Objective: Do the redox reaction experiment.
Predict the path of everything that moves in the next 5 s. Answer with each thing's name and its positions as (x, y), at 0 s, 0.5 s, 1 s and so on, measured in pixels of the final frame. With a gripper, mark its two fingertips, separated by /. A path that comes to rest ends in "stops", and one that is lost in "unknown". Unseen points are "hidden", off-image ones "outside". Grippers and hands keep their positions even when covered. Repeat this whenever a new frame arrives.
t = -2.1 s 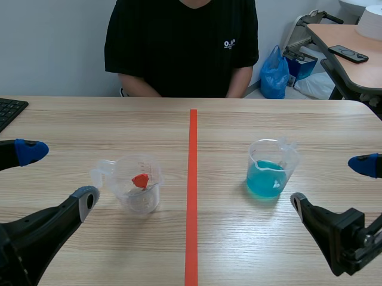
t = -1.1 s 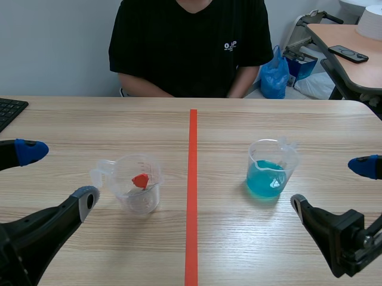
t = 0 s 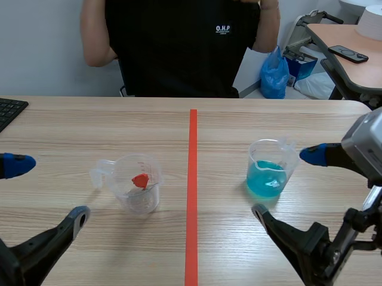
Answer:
metal plate with red tab: (140, 189) (140, 189) (140, 189) (140, 189) (140, 187) (142, 177) (149, 167) (199, 135) (248, 102) (289, 77) (299, 80)
robot's left gripper: (29, 163)/(78, 203) outside outside outside outside outside stops
robot's right gripper: (259, 209)/(302, 160) (229, 207)/(264, 142) (188, 205)/(216, 138) (143, 215)/(168, 151) (142, 193)/(159, 152) (147, 167)/(150, 161) (147, 149)/(147, 148) (152, 75)/(153, 74) (238, 23)/(238, 21) (316, 19)/(317, 18) (328, 27)/(329, 27)

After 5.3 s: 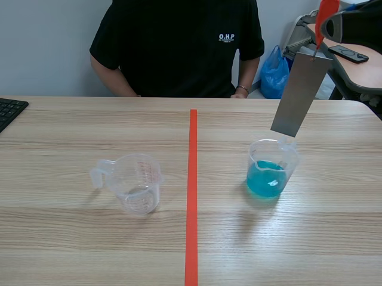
robot's left gripper: outside outside (64, 126)/(64, 126) (155, 122)/(155, 122) (226, 124)/(226, 124) (250, 117)/(250, 117) (249, 113)/(249, 113) (258, 111)/(258, 111) (257, 110)/(257, 110) (257, 110)/(257, 110) (246, 111)/(246, 111)

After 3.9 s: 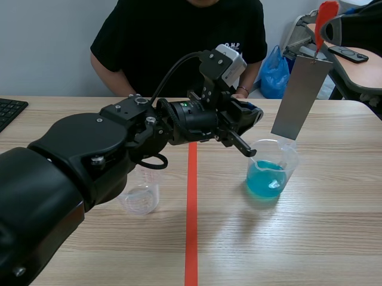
metal plate with red tab: (304, 84) (304, 84) (304, 84) (304, 84) (304, 84) (301, 90) (296, 99) (291, 108) (282, 140) (279, 147) (277, 147)
robot's left gripper: (257, 110)/(257, 110) (257, 110)/(257, 110) (253, 112)/(253, 112) (142, 109)/(142, 109) (20, 146)/(20, 146) outside outside outside stops
robot's right gripper: (328, 31)/(328, 30) (328, 31)/(328, 30) (328, 31)/(328, 30) (328, 31)/(328, 30) (328, 31)/(328, 30) (319, 40)/(320, 39) (314, 47)/(315, 47) (309, 58)/(309, 57) (295, 103)/(296, 103) (288, 114)/(289, 113) (288, 114)/(289, 114)

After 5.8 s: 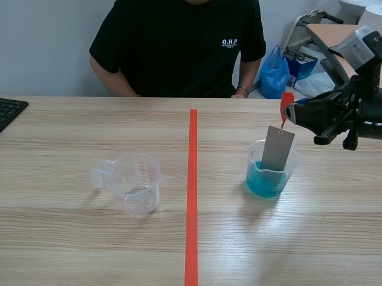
metal plate with red tab: (277, 147) (280, 128) (288, 94) (294, 80) stops
robot's left gripper: outside outside outside outside outside (64, 133)/(64, 133) (142, 110)/(142, 110) (219, 126)/(219, 126) (231, 120)/(231, 120) stops
robot's right gripper: (287, 113)/(288, 113) (293, 89)/(294, 89) (308, 44)/(309, 44) (324, 14)/(324, 14) (323, 15)/(324, 15) stops

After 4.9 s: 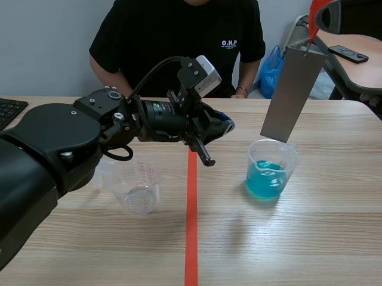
metal plate with red tab: (296, 82) (296, 82) (296, 82) (296, 82) (296, 82) (297, 83) (304, 87) (303, 100) (286, 126) (276, 142) (274, 144)
robot's left gripper: (230, 123)/(230, 123) (230, 123)/(230, 123) (227, 120)/(227, 120) (126, 100)/(126, 100) outside outside outside outside outside stops
robot's right gripper: (323, 18)/(324, 17) (323, 18)/(324, 17) (323, 18)/(324, 17) (323, 19)/(324, 18) (323, 19)/(324, 18) (324, 21)/(325, 21) (326, 23)/(327, 22) (327, 46)/(328, 45) (304, 78)/(305, 78) (287, 112)/(287, 111) (284, 113)/(284, 113)

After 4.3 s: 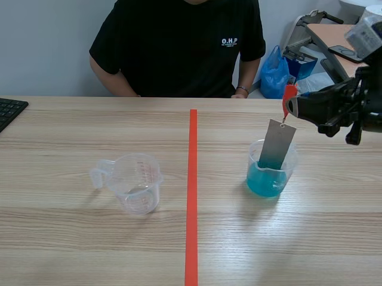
metal plate with red tab: (276, 141) (275, 143) (273, 145) (272, 147) (280, 128) (289, 109) (294, 92) (295, 77) stops
robot's left gripper: outside outside outside outside outside outside outside outside outside (60, 93)/(60, 93) (153, 91)/(153, 91)
robot's right gripper: (289, 106)/(290, 106) (284, 113)/(284, 113) (284, 114)/(284, 114) (284, 114)/(285, 114) (284, 114)/(285, 114) (295, 87)/(295, 87) (316, 33)/(317, 33) (321, 13)/(322, 13) (321, 13)/(322, 13) (321, 15)/(322, 15) (321, 18)/(322, 17)

